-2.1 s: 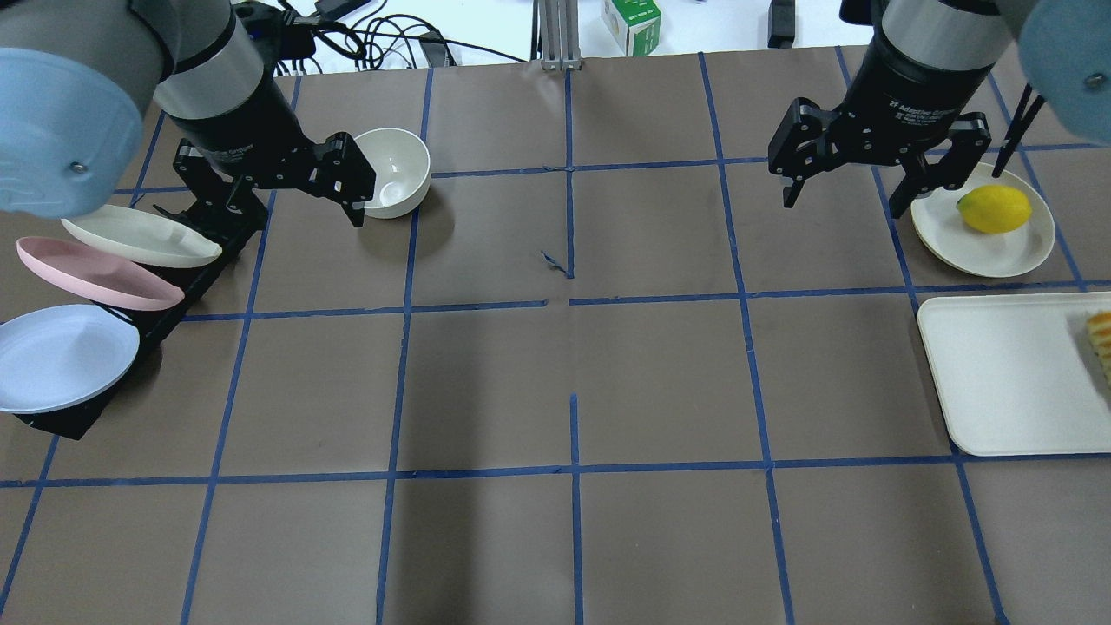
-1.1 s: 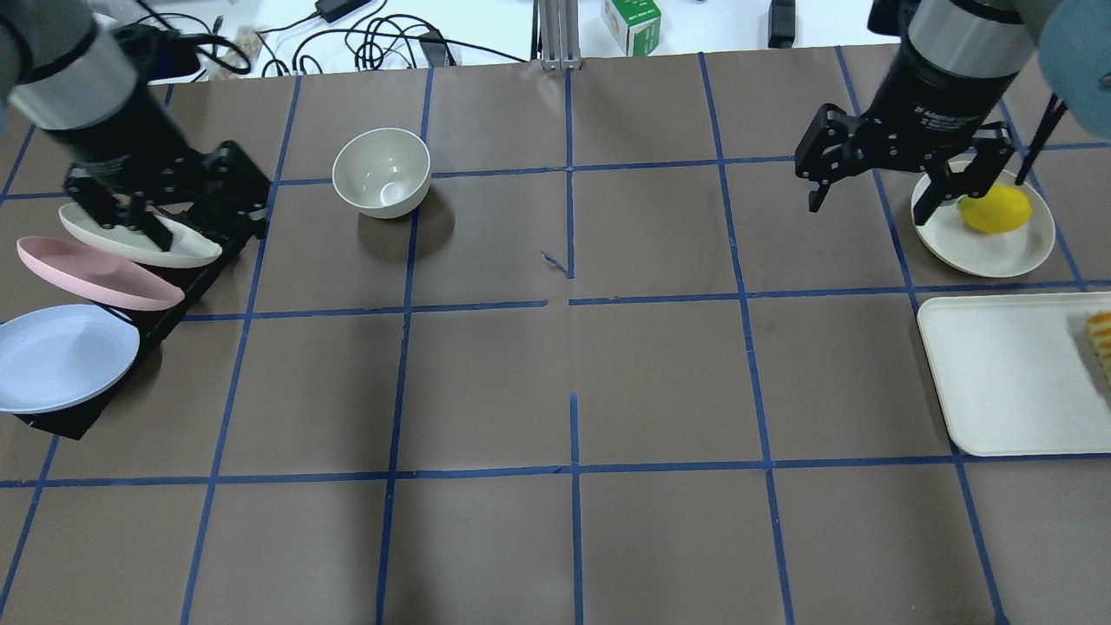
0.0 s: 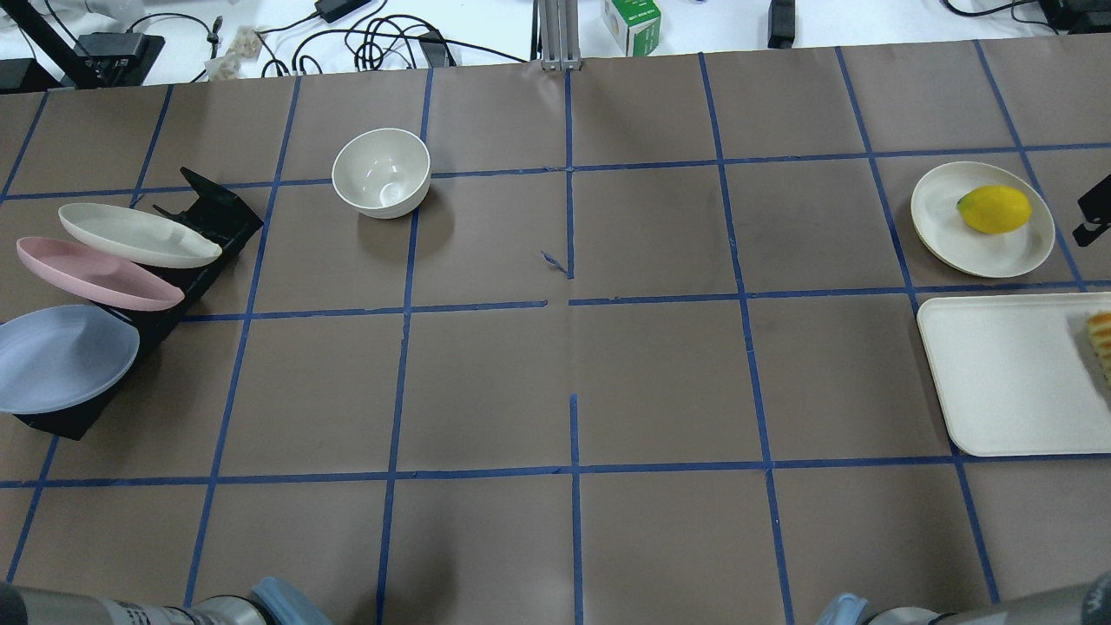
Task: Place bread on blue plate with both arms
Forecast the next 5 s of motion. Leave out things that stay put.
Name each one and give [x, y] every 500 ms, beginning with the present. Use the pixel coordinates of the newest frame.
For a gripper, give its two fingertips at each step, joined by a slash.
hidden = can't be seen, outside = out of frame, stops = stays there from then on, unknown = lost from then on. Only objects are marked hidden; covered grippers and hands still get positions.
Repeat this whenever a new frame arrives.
blue plate: [61, 358] [61, 358] [61, 358] [61, 358] [61, 358] [60, 357] [59, 357] [57, 356] [39, 355] [28, 363] [136, 340]
ridged golden bread: [1106, 347] [1106, 347] [1106, 347] [1106, 347] [1106, 352] [1106, 352] [1105, 329] [1103, 305] [1063, 288] [1001, 278] [934, 271]
robot's left gripper: outside outside/[3, 359] outside/[10, 368] outside outside outside outside outside outside outside [65, 343]/[65, 343]
robot's right gripper: [1081, 239]/outside [1094, 275]/outside [1088, 311]/outside [1087, 328]/outside [1081, 346]/outside [1104, 351]/outside outside [1105, 283]/outside [1040, 251]/[1048, 251] [961, 239]/[969, 240] [892, 231]/[900, 232]

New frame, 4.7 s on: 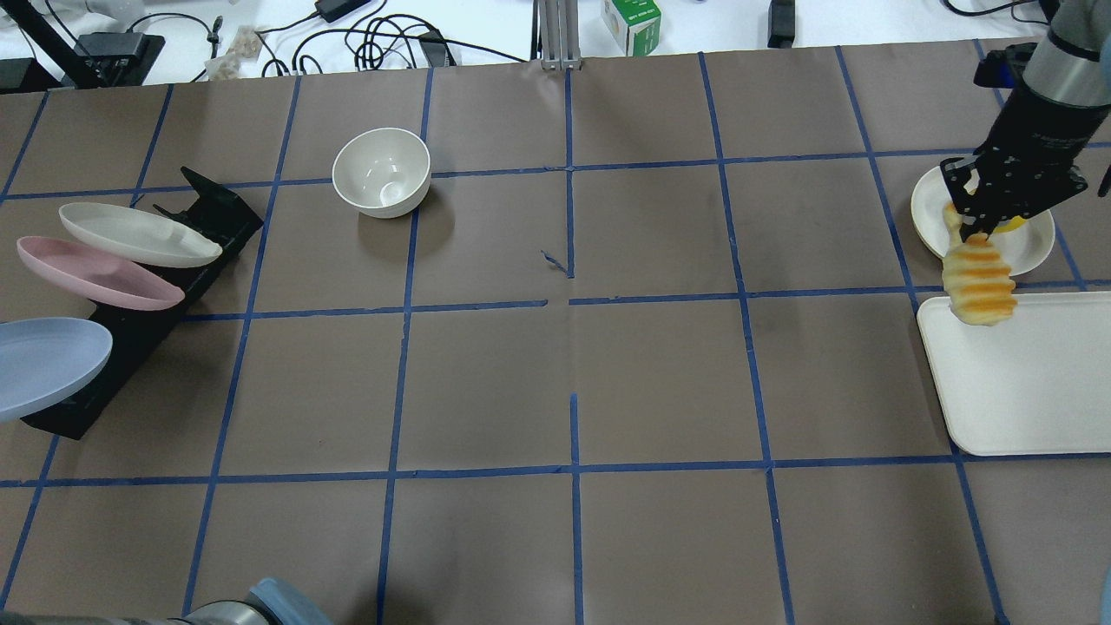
blue plate: [31, 370] [208, 320] [371, 304] [533, 318] [567, 337] [585, 351] stops
ridged golden bread: [977, 274] [905, 269] [846, 269] [784, 271] [702, 283] [635, 298] [600, 319] [579, 335] [571, 347] [564, 340] [564, 340]
robot's left gripper: outside [168, 321]/[168, 321] [368, 314]/[368, 314] [482, 334]/[482, 334] [517, 350]/[517, 350] [514, 342]/[522, 340] [438, 303]/[491, 291] [347, 245]/[424, 239] [303, 196]/[390, 197] [236, 194]/[325, 184] [245, 213]/[332, 198]
robot's right gripper: [928, 235]/[937, 236] [875, 231]/[883, 232] [814, 233]/[822, 234] [764, 234]/[771, 234] [687, 244]/[695, 244] [630, 264]/[636, 264] [598, 285]/[605, 286] [575, 311]/[581, 312] [565, 318]/[589, 321] [549, 302]/[612, 310] [611, 252]/[685, 258]

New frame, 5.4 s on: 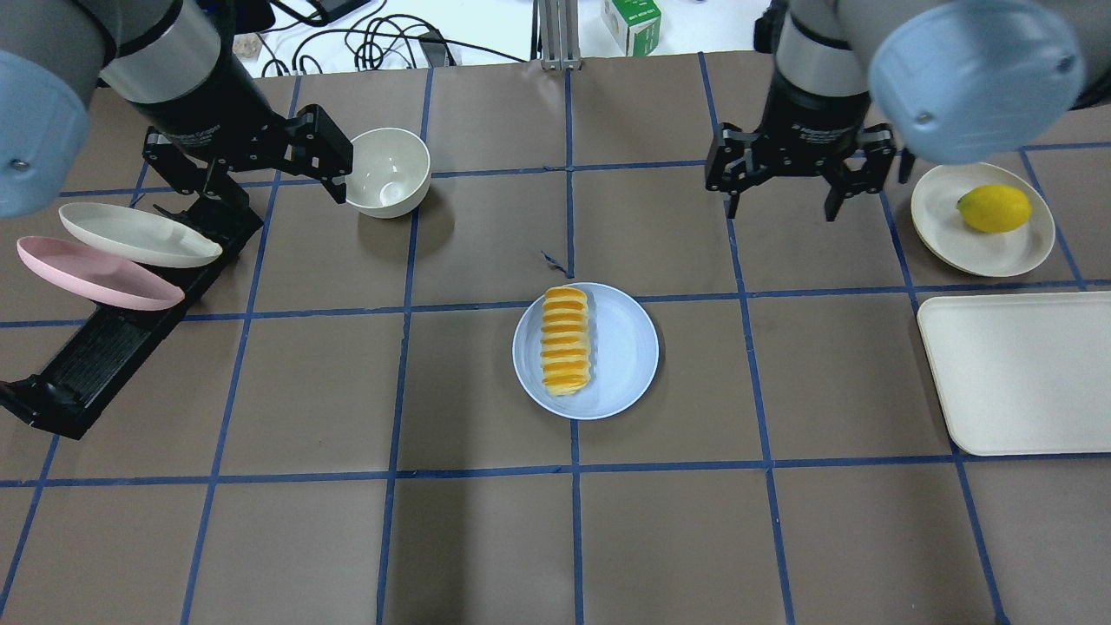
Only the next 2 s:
robot's right gripper: [725, 216]/[813, 219] [777, 211]/[875, 216] stops

